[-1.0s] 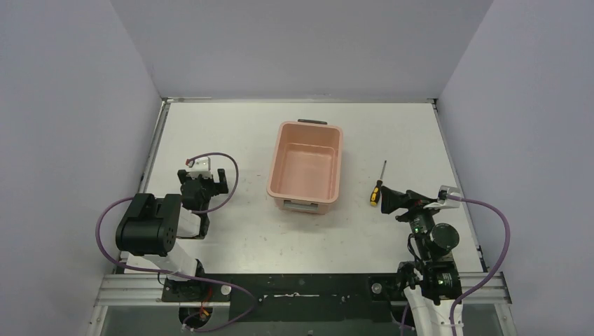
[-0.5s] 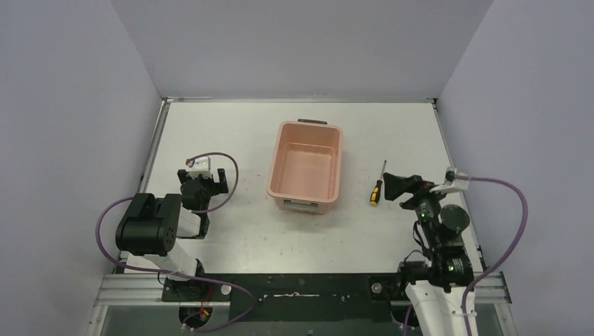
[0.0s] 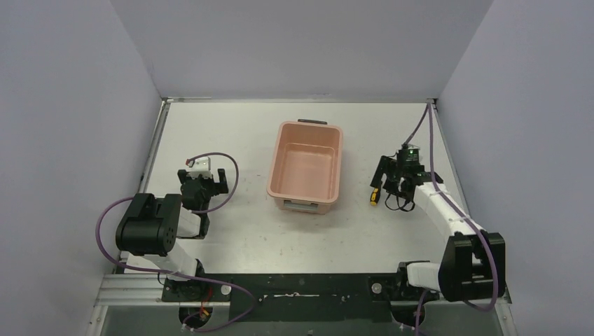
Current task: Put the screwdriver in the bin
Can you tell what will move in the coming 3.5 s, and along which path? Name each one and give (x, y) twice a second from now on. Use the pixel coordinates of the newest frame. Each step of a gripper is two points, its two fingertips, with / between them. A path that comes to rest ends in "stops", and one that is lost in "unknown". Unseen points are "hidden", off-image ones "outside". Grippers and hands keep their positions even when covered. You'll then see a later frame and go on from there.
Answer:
yellow and black screwdriver: (379, 185) (379, 185) (363, 137) (303, 149) hidden hidden (310, 179) (310, 179)
right gripper: (372, 186)/(393, 192) (371, 195)/(381, 196) (356, 160)/(365, 161) (302, 176)/(311, 176) (305, 188)/(314, 187) (309, 182)/(346, 181) (355, 158)/(407, 157) (382, 178)/(435, 181)

